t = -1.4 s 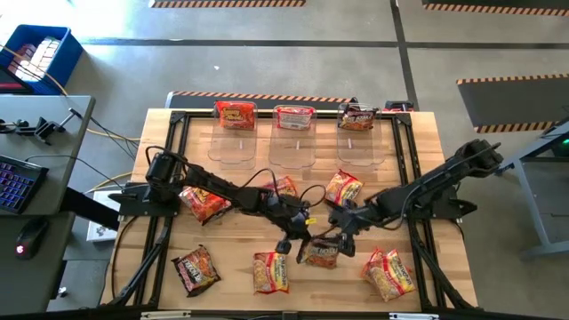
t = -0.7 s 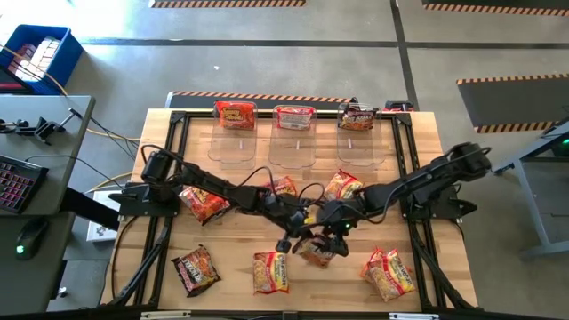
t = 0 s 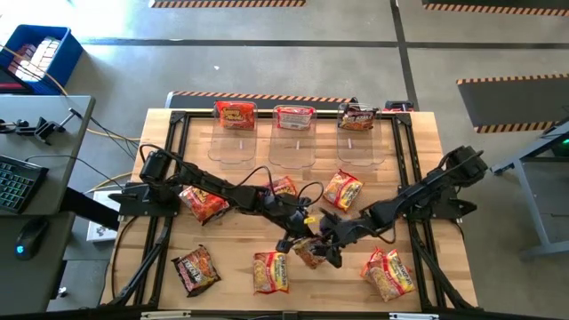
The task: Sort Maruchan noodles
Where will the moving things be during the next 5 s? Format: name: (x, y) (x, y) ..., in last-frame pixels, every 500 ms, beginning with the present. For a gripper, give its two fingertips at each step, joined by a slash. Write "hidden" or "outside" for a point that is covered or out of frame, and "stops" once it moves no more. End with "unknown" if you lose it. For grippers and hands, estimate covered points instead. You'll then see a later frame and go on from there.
black noodle packet: (310, 251) (309, 244) (308, 238) (309, 218) (340, 147) (355, 121) (357, 122) (357, 125) stops
robot's left gripper: (314, 236)/(314, 236) (316, 233)/(316, 233) (315, 222)/(314, 225) (287, 204)/(285, 208) (271, 177)/(271, 177) (272, 170)/(272, 170) stops
robot's right gripper: (313, 254)/(314, 243) (317, 249)/(317, 241) (316, 246)/(316, 241) (313, 224)/(313, 220) (344, 155)/(345, 149) (360, 125)/(360, 120) (356, 125)/(356, 121) (360, 127)/(360, 121) (361, 123)/(362, 114) (356, 117)/(358, 108) (358, 139)/(358, 138)

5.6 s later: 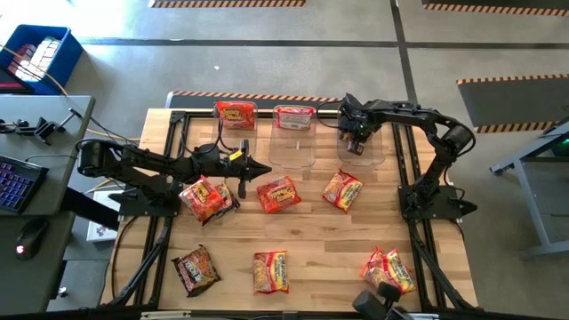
red noodle packet: (204, 200) (204, 200) (204, 200) (204, 200) (204, 200) (204, 200) (208, 198) (234, 206) (267, 222) (286, 228) (290, 232)
black noodle packet: (214, 204) (214, 204) (214, 204) (214, 204) (214, 204) (214, 204) (218, 203) (239, 210) (270, 226) (288, 234) (288, 236)
red noodle packet: (278, 195) (278, 195) (278, 195) (278, 195) (278, 195) (278, 195) (278, 195) (279, 195) (287, 194) (293, 193) (293, 193)
robot's left gripper: (272, 170)/(272, 170) (272, 168)/(272, 168) (272, 167)/(272, 167) (272, 169)/(272, 169) (254, 194)/(254, 194) (216, 202)/(219, 211) (209, 203)/(212, 210) (228, 216)/(228, 216) (272, 225)/(272, 225) (291, 225)/(291, 225) (294, 227)/(294, 227)
robot's right gripper: (358, 137)/(358, 137) (356, 133)/(356, 133) (354, 120)/(354, 120) (331, 140)/(331, 140) (328, 163)/(328, 163) (327, 169)/(327, 169) (327, 172)/(327, 172) (327, 174)/(327, 174) (326, 178)/(326, 178) (320, 206)/(321, 201) (313, 224)/(317, 224)

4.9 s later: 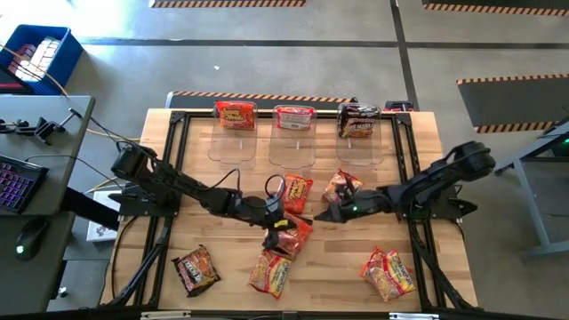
red noodle packet: (291, 232) (288, 231) (288, 231) (289, 234) (291, 233) (294, 218) (298, 198) (300, 188) (300, 182) (301, 177) (304, 176)
robot's left gripper: (296, 227)/(296, 227) (272, 214)/(272, 219) (276, 209)/(279, 217) (285, 217)/(286, 224) (288, 220)/(288, 221) (291, 208)/(291, 208) (290, 191)/(290, 191) (286, 182)/(286, 182) (286, 173)/(286, 173) stops
robot's right gripper: (314, 219)/(317, 219) (306, 234)/(310, 231) (304, 236)/(307, 230) (303, 235)/(306, 228) (310, 234)/(311, 225) (319, 229)/(323, 217) (309, 219)/(313, 205) (305, 212)/(306, 197) (299, 199)/(300, 183) (293, 186)/(295, 177) (297, 186)/(298, 179)

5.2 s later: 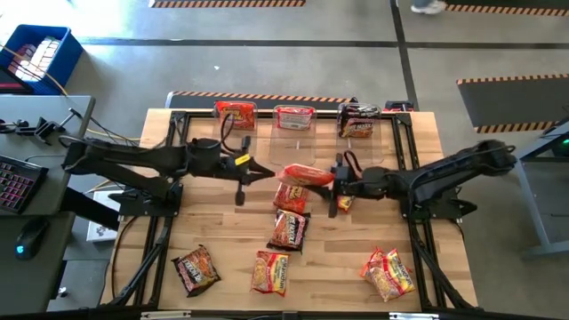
red noodle packet: (305, 175) (290, 182) (288, 186) (290, 186) (291, 186) (278, 176) (240, 145) (236, 119) stops
robot's left gripper: (275, 175)/(275, 175) (275, 187)/(274, 196) (284, 180)/(282, 195) (294, 181)/(292, 197) (294, 188)/(293, 195) (282, 180)/(281, 185) (245, 147)/(245, 152) (241, 122)/(241, 127) (240, 120)/(240, 124) (240, 120)/(240, 127) (237, 116)/(237, 123)
robot's right gripper: (305, 184)/(306, 177) (296, 189)/(297, 182) (292, 192)/(293, 185) (291, 195)/(292, 188) (291, 196)/(292, 188) (293, 190)/(296, 177) (302, 176)/(303, 170) (303, 163)/(303, 162) stops

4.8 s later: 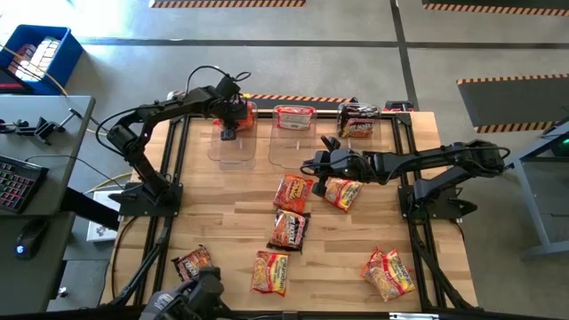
robot's left gripper: (238, 117)/(238, 124) (236, 116)/(236, 123) (234, 116)/(234, 123) (237, 112)/(237, 119) (236, 123)/(236, 126) (233, 109)/(233, 117) (232, 106)/(233, 115) (230, 104)/(231, 113) (229, 103)/(231, 113) (235, 102)/(238, 111) (257, 146)/(257, 146)

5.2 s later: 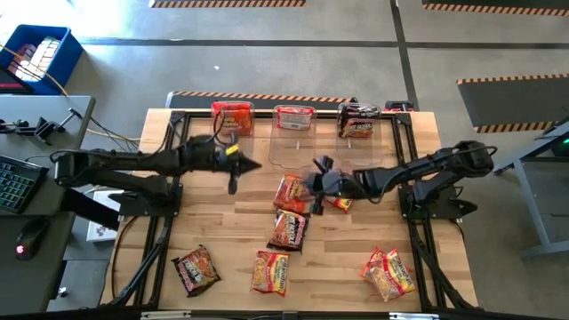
yellow noodle packet: (391, 275) (391, 275) (391, 275) (389, 275) (386, 275) (382, 273) (371, 267) (360, 260) (354, 257) (353, 255) (351, 253)
yellow noodle packet: (384, 270) (384, 270) (384, 270) (382, 270) (381, 270) (377, 269) (366, 264) (355, 259) (350, 256) stops
robot's left gripper: (262, 165)/(262, 166) (266, 212)/(266, 212) (279, 224)/(279, 224) (281, 225)/(281, 225) (281, 226)/(281, 226) (281, 226)/(281, 226) (283, 222)/(283, 223) (292, 227)/(291, 233) (315, 238)/(312, 245) (320, 240)/(319, 249) (324, 247)/(323, 252)
robot's right gripper: (299, 183)/(299, 183) (293, 216)/(293, 216) (369, 251)/(369, 251) (391, 264)/(399, 255) (384, 264)/(388, 258) (375, 255)/(376, 255) (347, 243)/(347, 243) (337, 238)/(337, 236) (369, 256)/(375, 247) (368, 255)/(378, 248) (359, 247)/(366, 238)

